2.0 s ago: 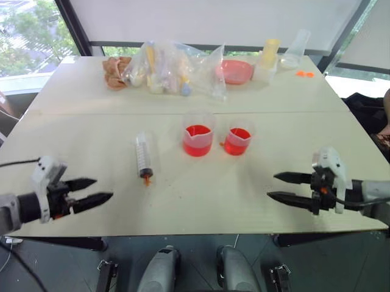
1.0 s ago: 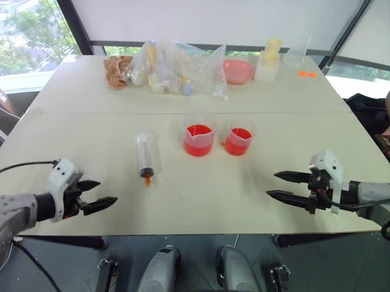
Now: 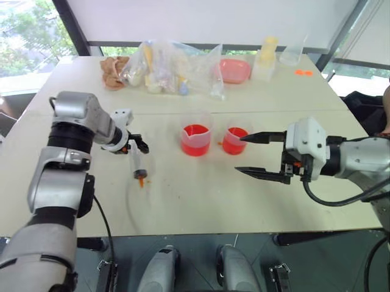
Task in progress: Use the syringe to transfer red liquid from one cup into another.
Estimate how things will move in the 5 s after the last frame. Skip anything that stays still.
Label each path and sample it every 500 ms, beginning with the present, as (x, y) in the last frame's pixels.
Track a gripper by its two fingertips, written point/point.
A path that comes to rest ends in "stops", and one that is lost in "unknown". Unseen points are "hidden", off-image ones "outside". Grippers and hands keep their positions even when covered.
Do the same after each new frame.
clear syringe with orange tip: (138, 157) (140, 147) (203, 52) (208, 97) (208, 105) (206, 105) (205, 102) (198, 95) (192, 87) (205, 74) (226, 82)
left gripper: (148, 152)/(140, 145) (151, 137)/(146, 132) (218, 38)/(200, 33) (222, 94)/(208, 82) (222, 103)/(209, 90) (219, 104)/(205, 91) (216, 102)/(203, 89) (209, 93)/(196, 83) (202, 85)/(189, 76) (216, 72)/(201, 63) (238, 82)/(223, 71)
right gripper: (234, 168)/(239, 139) (233, 167)/(239, 140) (250, 85)/(271, 57) (243, 66)/(265, 37) (223, 75)/(238, 47) (218, 75)/(218, 69) (222, 75)/(223, 67) (239, 75)/(251, 60) (256, 74)/(279, 53) (269, 69)/(295, 47) (269, 63)/(292, 40)

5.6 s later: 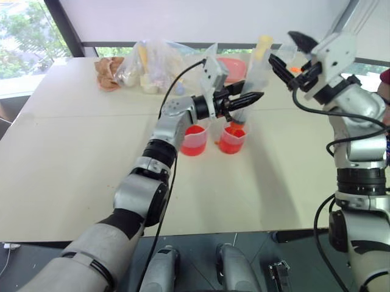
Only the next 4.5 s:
clear syringe with orange tip: (251, 91) (251, 90) (251, 89) (250, 89) (251, 92) (249, 96) (240, 73) (221, 57) (174, 93) (146, 160)
left gripper: (264, 94)/(249, 80) (264, 92)/(249, 79) (264, 91)/(248, 78) (263, 91)/(247, 78) (264, 94)/(249, 81) (264, 94)/(248, 81) (253, 69)/(236, 59) (235, 46)/(217, 41) (186, 79)/(172, 75) (154, 148)/(148, 143)
right gripper: (269, 55)/(288, 32) (269, 56)/(280, 41) (266, 57)/(280, 43) (262, 58)/(273, 44) (266, 58)/(265, 49) (263, 65)/(263, 57) (259, 79)/(264, 72) (280, 92)/(302, 73) (242, 135)/(254, 111) (208, 175)/(211, 147)

